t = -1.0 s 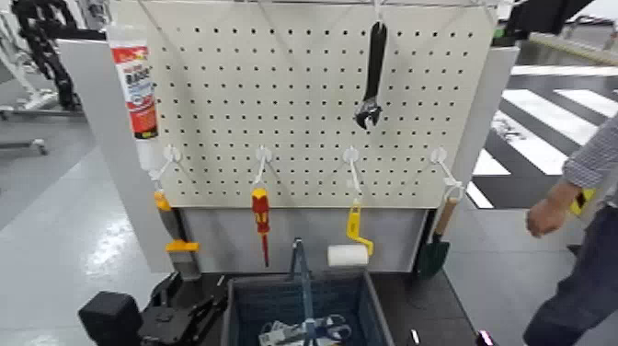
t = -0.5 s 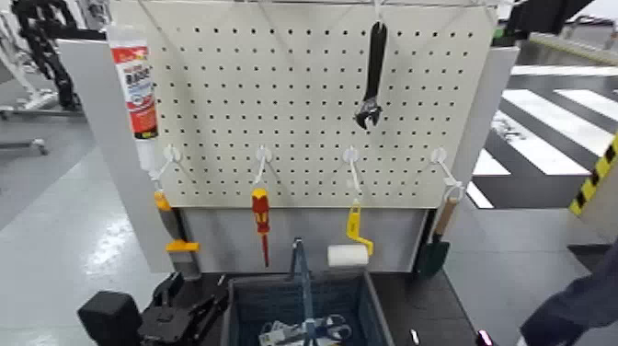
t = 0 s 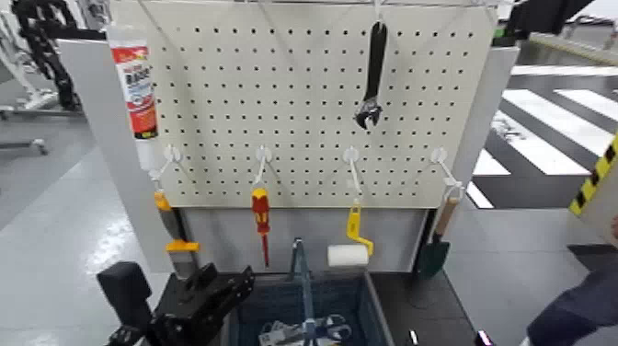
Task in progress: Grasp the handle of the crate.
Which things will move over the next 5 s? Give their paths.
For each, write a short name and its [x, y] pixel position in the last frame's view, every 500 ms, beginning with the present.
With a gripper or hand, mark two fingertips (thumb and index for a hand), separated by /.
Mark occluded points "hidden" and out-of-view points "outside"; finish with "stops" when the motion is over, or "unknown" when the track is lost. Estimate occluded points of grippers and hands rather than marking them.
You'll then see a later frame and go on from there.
blue-gray crate with handle: [306, 312] [306, 312] [306, 312] [306, 312] [306, 312] [306, 312] [306, 312] [307, 312] [309, 314] [307, 320] [306, 330]
human hand: outside outside [601, 248]/[609, 262] [597, 249]/[605, 262] [593, 250]/[600, 262] [589, 250]/[595, 262] outside outside outside outside outside
robot's left gripper: [215, 273]/[249, 274] [236, 287]/[264, 279] [255, 294]/[271, 277] [276, 287]/[281, 262] [290, 288]/[290, 258] [300, 292]/[299, 259] [312, 285]/[311, 267] [318, 286]/[318, 283] [320, 290]/[320, 287] [319, 297]/[318, 294] [323, 313]/[323, 310]

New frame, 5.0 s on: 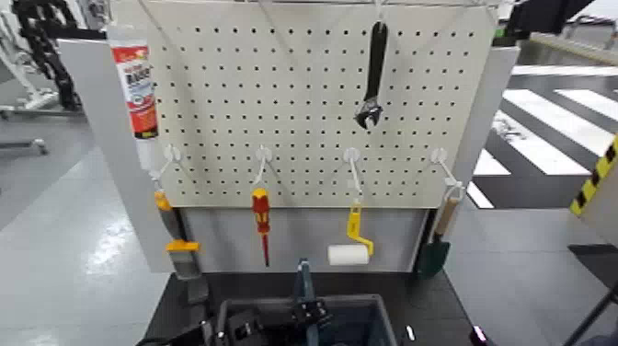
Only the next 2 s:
blue-gray crate with handle: [306, 330] [325, 332] stops
robot's left gripper: [323, 313]/[323, 310] [339, 315]/[339, 311] [347, 320]/[346, 316] [345, 315]/[344, 311] [344, 314]/[343, 310]

